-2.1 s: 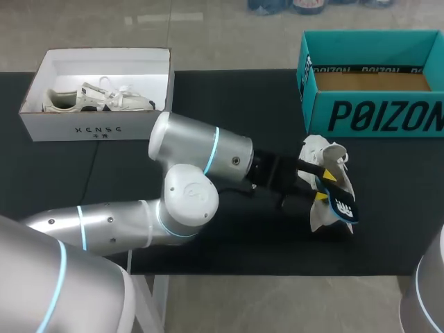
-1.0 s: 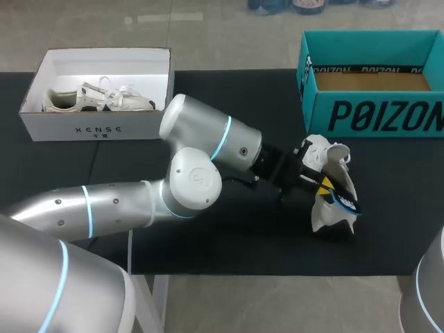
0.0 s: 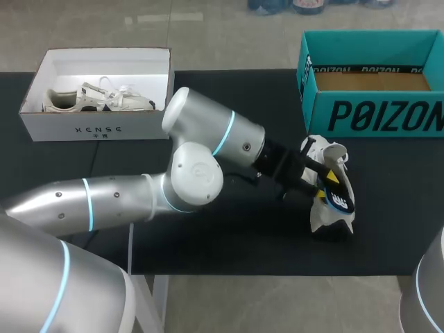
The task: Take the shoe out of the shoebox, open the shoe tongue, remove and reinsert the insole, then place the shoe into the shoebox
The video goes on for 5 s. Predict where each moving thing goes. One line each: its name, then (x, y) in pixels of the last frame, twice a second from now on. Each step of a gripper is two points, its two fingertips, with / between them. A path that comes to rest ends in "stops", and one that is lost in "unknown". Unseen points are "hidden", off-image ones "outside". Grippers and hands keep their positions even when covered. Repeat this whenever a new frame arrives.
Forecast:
robot's left gripper: (337, 184)/(331, 195) (332, 192)/(331, 193) (333, 187)/(332, 189) (336, 182)/(331, 191) (338, 192)/(337, 193) (331, 187)/(330, 189) (338, 184)/(331, 195) (334, 196)/(333, 197) (329, 192)/(328, 193) (335, 172)/(321, 192) (333, 163)/(304, 188)

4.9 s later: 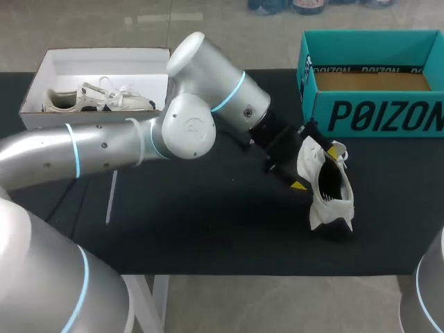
robot's left gripper: (333, 161)/(307, 187) (332, 171)/(299, 191) (333, 171)/(300, 190) (339, 178)/(303, 192) (337, 181)/(321, 186) (334, 193)/(334, 193) (336, 210)/(336, 210) (336, 202)/(336, 202) (336, 210)/(336, 210) (333, 191)/(333, 191) (327, 177)/(327, 177)

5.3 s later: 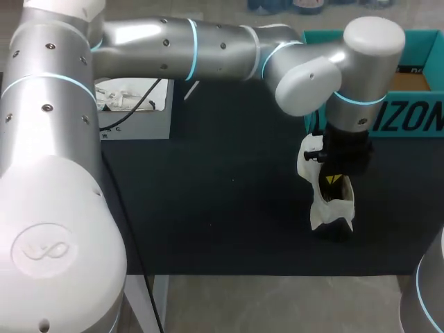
robot's left gripper: (330, 180)/(330, 180) (338, 182)/(316, 186) (346, 179)/(313, 185) (345, 159)/(311, 166) (328, 159)/(319, 162) (323, 168)/(323, 168) (328, 188)/(327, 189) (325, 201)/(321, 206) (328, 184)/(304, 204) (324, 189)/(300, 212) (322, 189)/(300, 212)

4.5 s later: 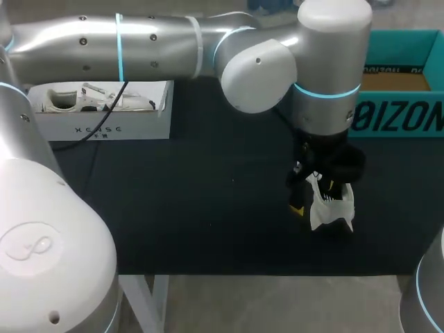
white sneaker: (328, 185) (328, 185) (328, 185) (328, 185) (328, 185) (328, 185) (328, 185) (329, 185) (330, 184) (334, 182) (327, 176)
robot's left gripper: (324, 189)/(300, 212) (322, 189)/(300, 212) (325, 192)/(320, 224) (325, 196)/(329, 231) (332, 191)/(335, 222) (339, 196)/(344, 226) (339, 199)/(343, 229) (338, 200)/(342, 229) (340, 207)/(343, 221) (342, 214)/(343, 217) (329, 207)/(329, 211)

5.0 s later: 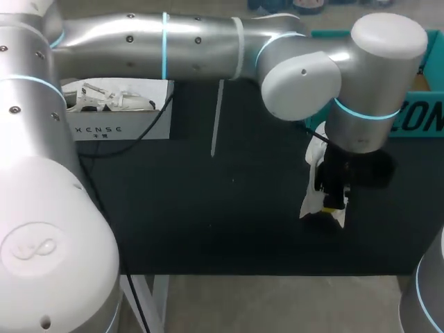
white sneaker: (327, 176) (297, 174) (259, 173) (227, 166) (216, 161) (210, 154) (186, 122) (148, 90) (115, 70) (95, 53) (89, 50)
black insole with blue edge: (327, 178) (298, 177) (258, 175) (225, 169) (214, 165) (208, 158) (184, 127) (146, 95) (113, 75) (94, 58) (87, 56)
robot's left gripper: (329, 207)/(329, 211) (289, 204)/(288, 208) (236, 202)/(234, 205) (194, 193)/(192, 197) (184, 189)/(182, 193) (180, 185)/(178, 189) (145, 141)/(142, 144) (98, 101)/(95, 103) (53, 73)/(50, 75) (37, 55)/(34, 56) (30, 39)/(26, 40)

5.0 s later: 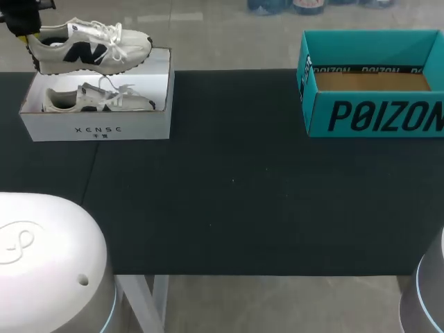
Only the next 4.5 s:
white sneaker: (89, 50) (85, 49) (93, 57) (101, 71) (106, 77) stops
black insole with blue edge: (87, 56) (84, 54) (92, 63) (101, 76) (106, 83) (107, 85) (107, 85) (107, 85) hidden (107, 85)
robot's left gripper: (30, 39)/(26, 40) (30, 38)/(26, 39) (41, 48)/(38, 49) (54, 66)/(50, 67) (59, 76)/(56, 76) (65, 69)/(49, 72) (70, 55)/(41, 65) (87, 65)/(55, 76) (91, 84)/(57, 93) (58, 91)/(22, 94)

